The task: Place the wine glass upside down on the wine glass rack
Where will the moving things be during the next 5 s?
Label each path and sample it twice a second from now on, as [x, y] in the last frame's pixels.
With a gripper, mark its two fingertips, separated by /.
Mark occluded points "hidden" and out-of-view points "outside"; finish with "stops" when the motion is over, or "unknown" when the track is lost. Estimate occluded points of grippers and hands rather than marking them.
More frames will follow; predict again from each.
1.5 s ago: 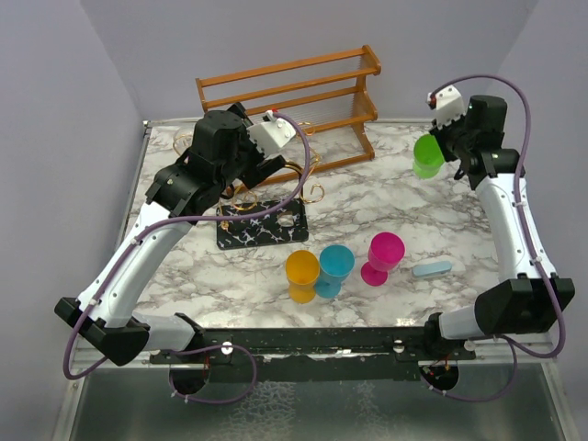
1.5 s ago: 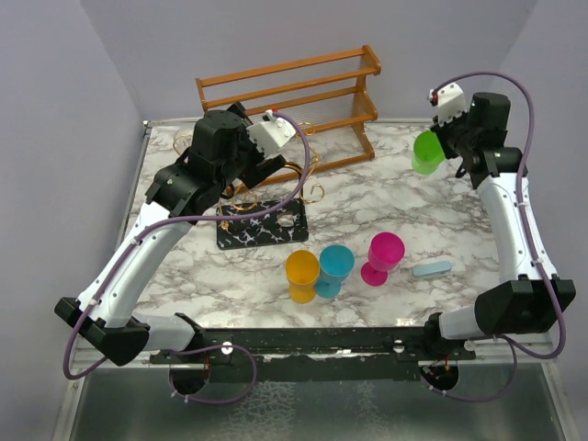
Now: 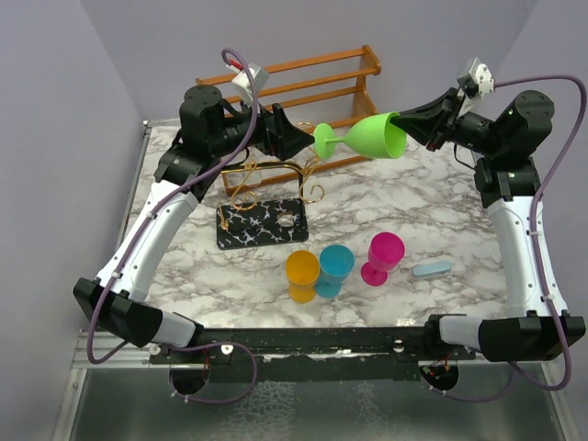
green wine glass: [367, 138] [367, 139] [367, 140] [365, 145] [348, 142] [323, 124] [321, 122] [320, 120] [328, 132] [332, 150] [327, 161]
robot's left gripper: [293, 125]/[314, 137] [311, 139]/[322, 144] [321, 145]/[326, 147] [322, 144]/[322, 144] [305, 134]/[306, 134] [274, 119]/[275, 119] [259, 101]/[260, 102] [272, 90]/[272, 90] [294, 102]/[294, 103] [304, 120]/[304, 121] [299, 130]/[299, 131]
robot's right gripper: [392, 117]/[393, 116] [392, 119]/[392, 117] [391, 120]/[392, 119] [391, 125]/[392, 122] [385, 140]/[398, 110] [385, 142]/[406, 107] [383, 167]/[406, 139] [385, 174]/[411, 150] stops

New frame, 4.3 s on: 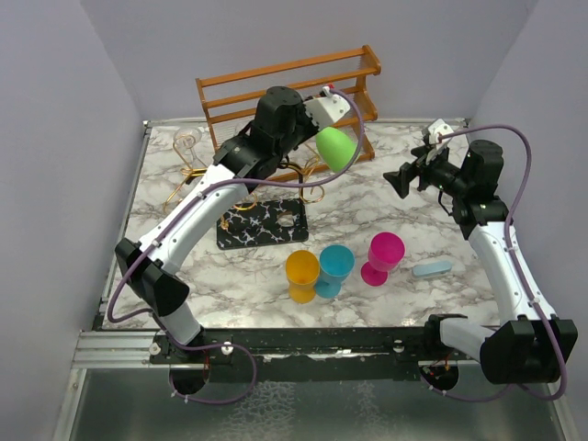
green wine glass: [333, 145] [330, 160] [322, 162] [320, 162] [323, 160] [326, 159] [328, 160] [328, 162] [318, 167] [311, 165] [309, 159]
robot's left gripper: [302, 115]/[302, 115] [301, 129]/[301, 129] [294, 133]/[294, 134] [294, 131]/[294, 131] [296, 128]/[296, 128] [301, 127]/[301, 128] [306, 127]/[306, 128] [310, 128]/[310, 130] [313, 131]/[314, 135] [315, 133]/[318, 140] [318, 133]/[324, 147]

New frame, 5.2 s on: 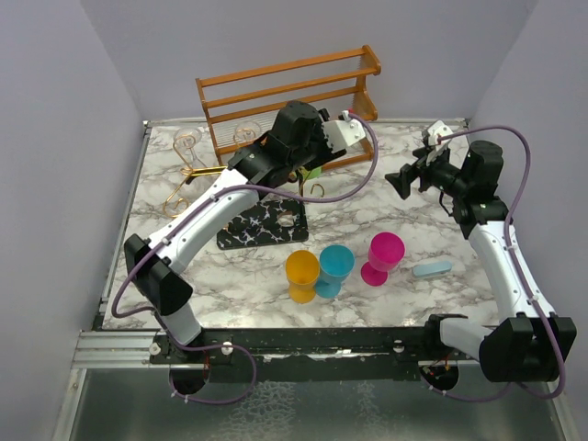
pink wine glass: [383, 257] [383, 257] [383, 257] [383, 257] [386, 224] [389, 186] [389, 99] [369, 90] [357, 98] stops
robot's left gripper: [316, 130]/[325, 149] [281, 126]/[302, 158] [249, 135]/[275, 168] [243, 139]/[269, 171] [241, 140]/[268, 172] [243, 113]/[274, 141] [278, 74]/[311, 90] [290, 83]/[311, 84] [304, 99]/[316, 98] [316, 103]/[319, 103] [315, 105]/[318, 105]
robot's right gripper: [386, 174]/[413, 152] [392, 187]/[412, 159] [390, 232]/[398, 208] [387, 245]/[392, 230] [388, 237]/[388, 235] [395, 167]/[396, 166] [410, 78]/[412, 76] [394, 71]/[395, 70] [379, 80]/[381, 78] stops

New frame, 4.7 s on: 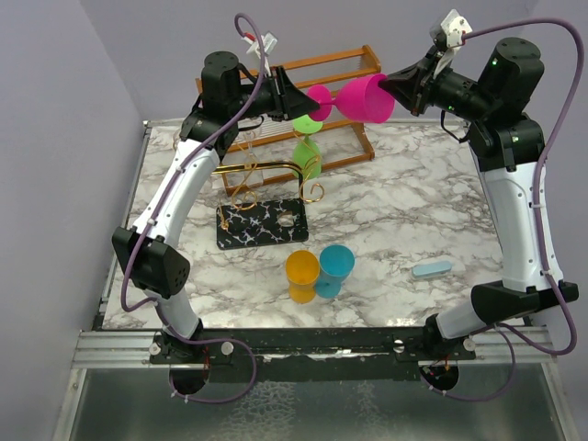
pink wine glass: [356, 99] [353, 101] [350, 103] [312, 90] [275, 98] [246, 153] [222, 203] [210, 222] [203, 219] [198, 215] [194, 218]
robot's left gripper: [315, 104]/[318, 104] [315, 105]/[317, 105] [309, 103]/[309, 103] [259, 67]/[260, 67] [227, 67]/[227, 67] [205, 109]/[205, 110] [189, 162]/[189, 163] [185, 186]/[185, 187] [183, 179]/[183, 179] [176, 179]/[177, 179] [173, 182]/[173, 183]
robot's right gripper: [378, 81]/[380, 80] [379, 81]/[380, 79] [373, 93]/[384, 77] [376, 118]/[402, 76] [371, 161]/[386, 122] [370, 180]/[385, 143] [372, 183]/[387, 146] [373, 186]/[389, 148] stops

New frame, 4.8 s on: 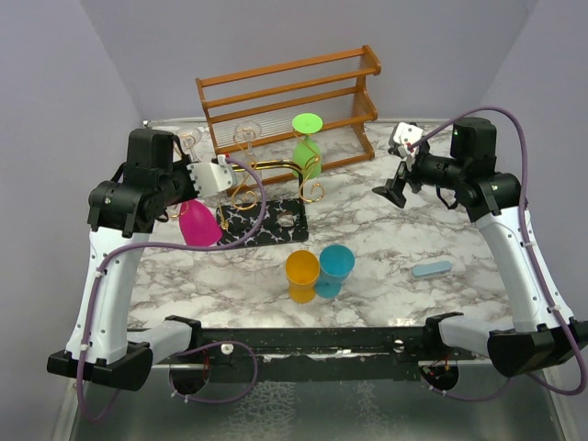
pink wine glass: [196, 215] [192, 222] [188, 230] [187, 231] [186, 233] [187, 234] [192, 234] [196, 232] [195, 231] [195, 229] [194, 225]
robot's left gripper: [174, 180]/[174, 180] [169, 187]/[170, 188] [167, 193]/[168, 193] [164, 195]/[164, 196] [162, 196]/[162, 197] [166, 196]/[166, 197] [173, 194]/[173, 195] [177, 195]/[178, 196] [179, 195]/[182, 203] [182, 197]/[186, 209] [185, 198]/[190, 213]

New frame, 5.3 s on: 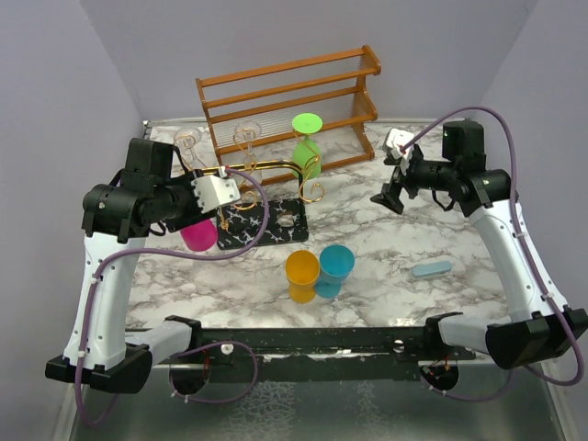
blue wine glass: [334, 270] [334, 270] [334, 270] [340, 271] [348, 260] [356, 249] [368, 207] [364, 142] [345, 121] [325, 138] [324, 139]
robot's left gripper: [189, 197]/[195, 215] [193, 173]/[210, 212] [194, 145]/[219, 181] [193, 141]/[218, 176] [194, 141]/[219, 176] [195, 141]/[221, 175] [195, 137]/[224, 168] [203, 116]/[238, 139] [243, 107]/[271, 119] [270, 125]/[283, 126] [281, 133]/[286, 133]
robot's right gripper: [370, 198]/[383, 163] [352, 224]/[358, 191] [344, 258]/[347, 228] [347, 250]/[350, 232] [352, 250]/[353, 245] [357, 243]/[357, 242] [372, 191]/[372, 190] [389, 112]/[391, 110] [359, 103]/[360, 101] [343, 117]/[344, 115] [343, 117]/[343, 115]

